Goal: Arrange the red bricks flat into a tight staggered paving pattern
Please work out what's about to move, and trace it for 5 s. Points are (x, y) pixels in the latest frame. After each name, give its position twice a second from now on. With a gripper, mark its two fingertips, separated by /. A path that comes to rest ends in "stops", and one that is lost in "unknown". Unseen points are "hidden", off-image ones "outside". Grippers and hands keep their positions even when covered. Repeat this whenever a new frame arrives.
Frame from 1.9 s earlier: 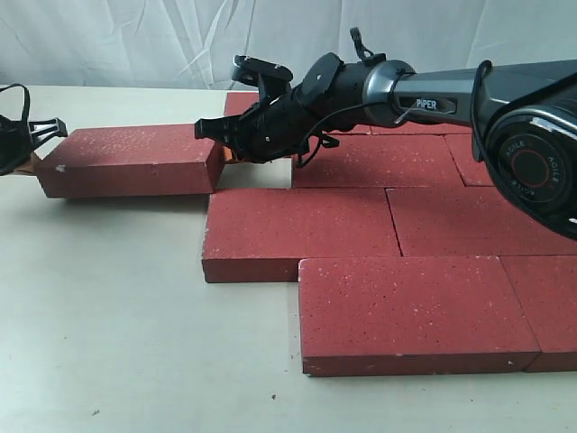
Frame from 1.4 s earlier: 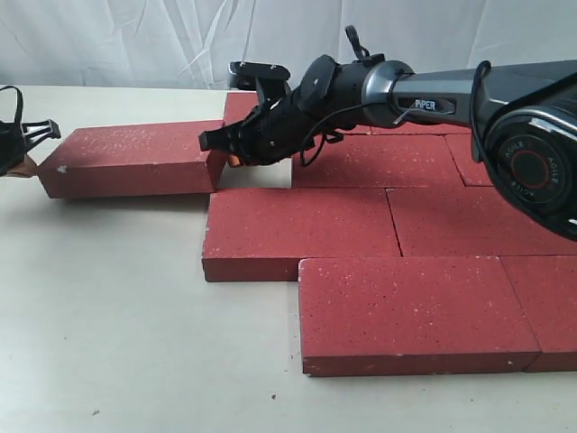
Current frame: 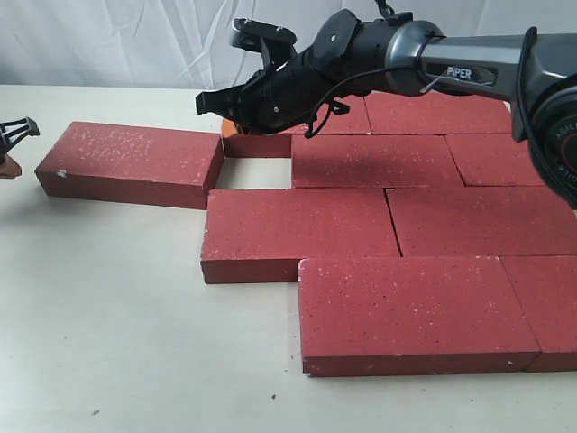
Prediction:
red brick with white chip: (132, 164) (141, 165) (155, 169) (158, 169) (181, 168) (193, 168) (205, 169) stops
robot's left gripper: (21, 170)/(21, 169) (54, 179)/(54, 179) (70, 186)/(70, 186) (74, 187)/(75, 186) (97, 185)/(98, 184) (118, 186)/(119, 186) (127, 188)/(127, 188) (126, 190)/(126, 190) (94, 184)/(95, 184) (72, 137)/(73, 137) (73, 96)/(73, 96)
robot's right gripper: (224, 131)/(224, 131) (224, 132)/(224, 132) (222, 141)/(222, 141) (222, 142)/(222, 142) (222, 142)/(222, 142) (222, 142)/(222, 142) (222, 142)/(222, 142) (223, 143)/(223, 143) (222, 148)/(222, 148) (225, 153)/(225, 153) (245, 182)/(245, 182)

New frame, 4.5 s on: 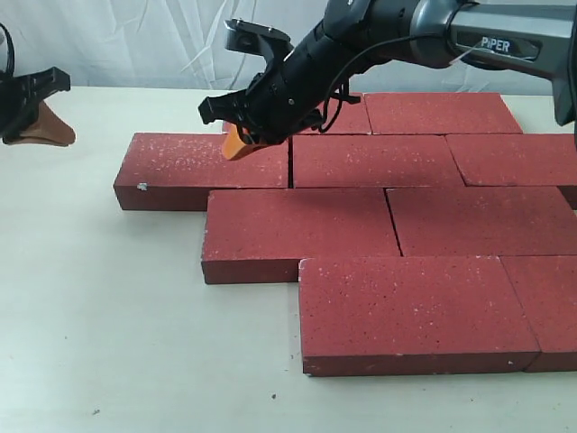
robot's left gripper: (72, 137)/(73, 137) (73, 96)/(73, 96) (49, 129)/(49, 129) (69, 149)/(70, 149) (82, 166)/(82, 166) (113, 185)/(113, 184) (124, 191)/(124, 191) (109, 189)/(109, 189) (84, 160)/(84, 160) (34, 95)/(35, 95) outside
robot's right gripper: (225, 153)/(225, 153) (245, 182)/(245, 182) (318, 160)/(318, 160) (387, 140)/(387, 140) (412, 126)/(412, 126) (412, 122)/(412, 122) (412, 120)/(412, 120) (413, 118)/(413, 118) (413, 120)/(413, 120) (415, 135)/(415, 135) (460, 167)/(460, 167)

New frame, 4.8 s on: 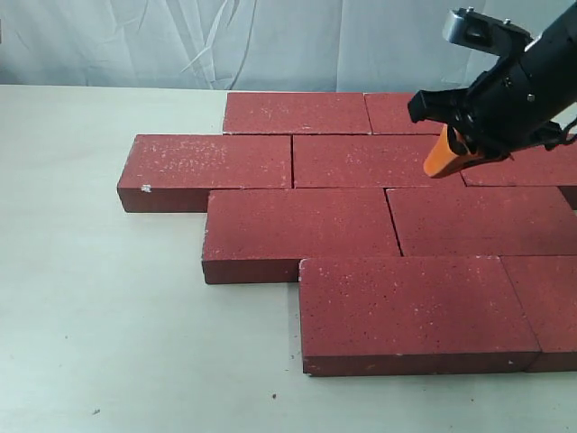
robot's right gripper: (428, 169)/(428, 169) (532, 159)/(532, 159) (544, 166)/(544, 166) outside outside outside outside outside outside stops

